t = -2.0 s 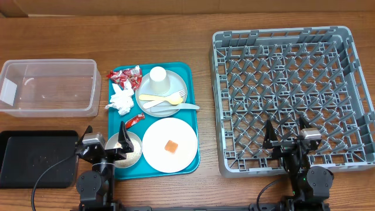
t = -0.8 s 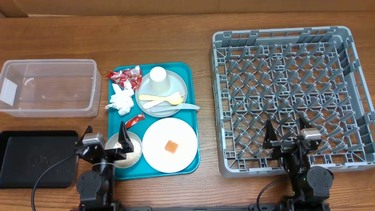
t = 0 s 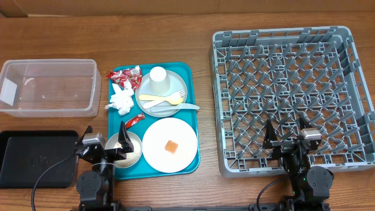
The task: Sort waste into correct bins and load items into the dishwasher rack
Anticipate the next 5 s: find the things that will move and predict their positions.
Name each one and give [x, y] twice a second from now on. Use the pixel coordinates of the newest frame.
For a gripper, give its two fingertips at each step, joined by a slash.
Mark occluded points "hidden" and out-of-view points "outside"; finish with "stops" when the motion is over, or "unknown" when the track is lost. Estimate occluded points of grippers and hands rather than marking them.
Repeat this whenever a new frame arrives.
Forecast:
robot's left gripper: [91, 127]/[122, 122] [93, 127]/[122, 122] [110, 122]/[137, 124] [105, 129]/[137, 136] [105, 130]/[137, 132] [105, 141]/[135, 132] [121, 143]/[152, 132] [127, 153]/[156, 143] [135, 152]/[150, 147] [136, 154]/[144, 152] [139, 153]/[140, 153]

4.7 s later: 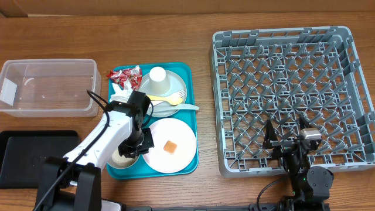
small grey bowl: [122, 150] [120, 150] [99, 148] [60, 145] [37, 146] [43, 138] [40, 142] [41, 134] [45, 135] [40, 139] [32, 142]
white rice: [124, 152] [122, 151] [101, 149] [62, 147] [40, 148] [47, 141] [46, 149] [52, 148] [57, 154] [57, 157] [56, 157]
robot's left gripper: [138, 155]/[142, 154] [138, 154]/[139, 154] [124, 135]/[124, 135] [69, 128]/[70, 128] [42, 129]/[42, 129] [47, 127]/[47, 127] [42, 136]/[42, 136] [44, 128]/[44, 128] [51, 130]/[51, 130] [44, 138]/[44, 138] [37, 137]/[37, 137]

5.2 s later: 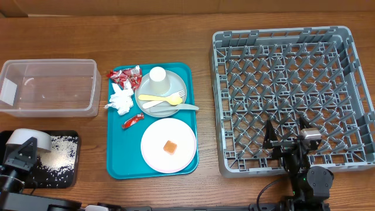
small grey bowl: [29, 142] [29, 144] [28, 146] [28, 145] [27, 145] [27, 144] [32, 137] [77, 119] [110, 154] [116, 151] [120, 150]
robot's left gripper: [34, 139]/[34, 139] [31, 143]/[31, 143] [32, 141]/[32, 141] [31, 141]/[31, 141] [32, 139]/[32, 139] [38, 141]/[38, 141] [41, 127]/[41, 127] [95, 118]/[95, 118] [126, 146]/[126, 146] [131, 143]/[132, 143] [134, 146]/[141, 144]

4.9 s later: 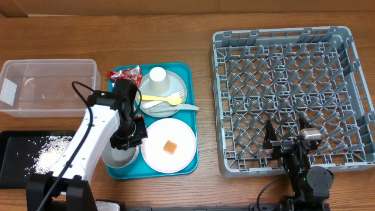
robot's left gripper: [136, 145]/[139, 144] [133, 148]/[140, 145] [112, 110]/[143, 100] [110, 106]/[141, 97] [121, 99]/[152, 95] [88, 102]/[119, 90] [62, 107]/[91, 88] [45, 113]/[73, 92] [37, 118]/[64, 95] stops
robot's right gripper: [268, 120]/[300, 117] [268, 120]/[300, 117] [269, 118]/[301, 114] [260, 125]/[294, 110] [264, 126]/[296, 110] [268, 116]/[300, 99] [236, 104]/[254, 85] [151, 117]/[176, 100] [138, 147]/[160, 130] [132, 153]/[148, 139] [131, 154]/[145, 141]

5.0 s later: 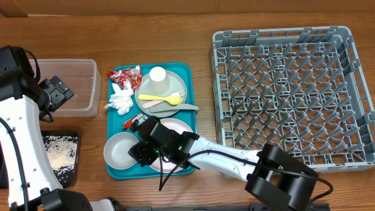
small grey bowl: [122, 151] [122, 151] [122, 156] [120, 152] [142, 111] [252, 33] [297, 33] [331, 34] [322, 42] [313, 51] [298, 62]
robot's right gripper: [131, 154]/[145, 141] [135, 153]/[142, 147] [138, 153]/[142, 150] [137, 147]/[137, 147] [164, 99]/[164, 99] [281, 38]/[281, 38] [335, 29]/[335, 29] [331, 38]/[331, 38] [344, 51]/[344, 51] [333, 56]/[333, 56] [287, 60]/[304, 56]

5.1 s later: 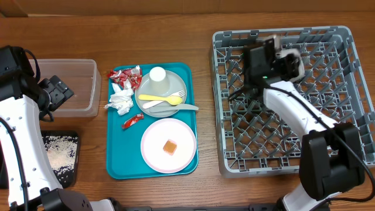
small grey bowl: [292, 66] [287, 67] [287, 67] stops
pale pink plate: [169, 145] [169, 145] [169, 145] [169, 145] [169, 145] [169, 145] [169, 145] [169, 145] [169, 145] [165, 146] [158, 148]
robot's left gripper: [38, 119]/[64, 96] [38, 119]/[64, 96] [38, 119]/[64, 95] [38, 119]/[64, 95] [75, 109]/[99, 89] [143, 127]/[169, 124] [178, 144]/[201, 156] [178, 156]/[194, 167] [174, 159]/[190, 169] [176, 162]/[187, 169] [179, 162]/[179, 162]
robot's right gripper: [276, 67]/[298, 62] [284, 36]/[299, 41] [290, 62]/[291, 62] [273, 63]/[277, 65] [292, 13]/[321, 28] [357, 12]/outside [360, 13]/outside stops

